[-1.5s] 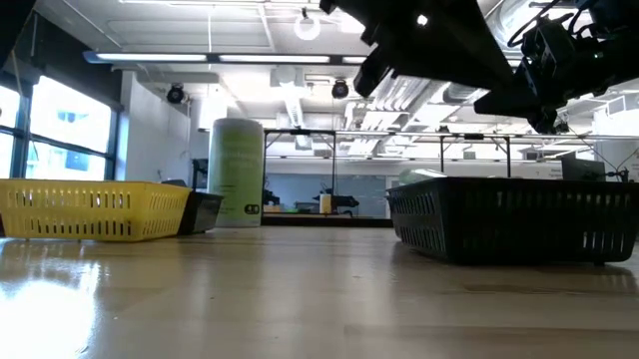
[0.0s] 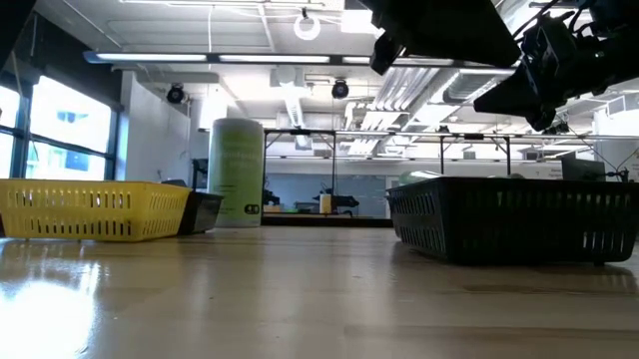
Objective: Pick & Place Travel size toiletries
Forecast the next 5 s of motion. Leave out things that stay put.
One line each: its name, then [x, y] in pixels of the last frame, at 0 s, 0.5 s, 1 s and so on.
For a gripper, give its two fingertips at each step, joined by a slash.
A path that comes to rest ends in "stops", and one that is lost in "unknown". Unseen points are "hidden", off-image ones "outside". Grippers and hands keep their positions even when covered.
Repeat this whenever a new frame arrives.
robot's left gripper: [514, 62]/[516, 61] [471, 78]/[472, 77] [364, 73]/[364, 72] [245, 101]/[245, 101] [182, 54]/[181, 53] [145, 42]/[144, 42] [120, 45]/[118, 44] [100, 32]/[98, 31] [96, 53]/[93, 53] [95, 63]/[92, 63] [95, 64]/[93, 63]
robot's right gripper: [474, 104]/[474, 107] [474, 105]/[474, 108] [474, 107]/[474, 110] [476, 115]/[477, 118] [475, 114]/[476, 117] [476, 116]/[476, 118] [476, 116]/[476, 118] [476, 116]/[476, 118] [476, 116]/[476, 118] [479, 102]/[479, 106] [494, 82]/[493, 86]

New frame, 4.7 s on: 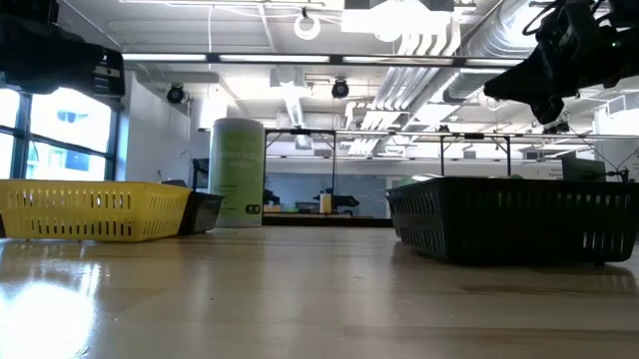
robot's right gripper: [484, 89]/[484, 92] [501, 77]/[500, 81] [507, 71]/[506, 76] [502, 87]/[499, 92] [500, 99]/[498, 103] stops

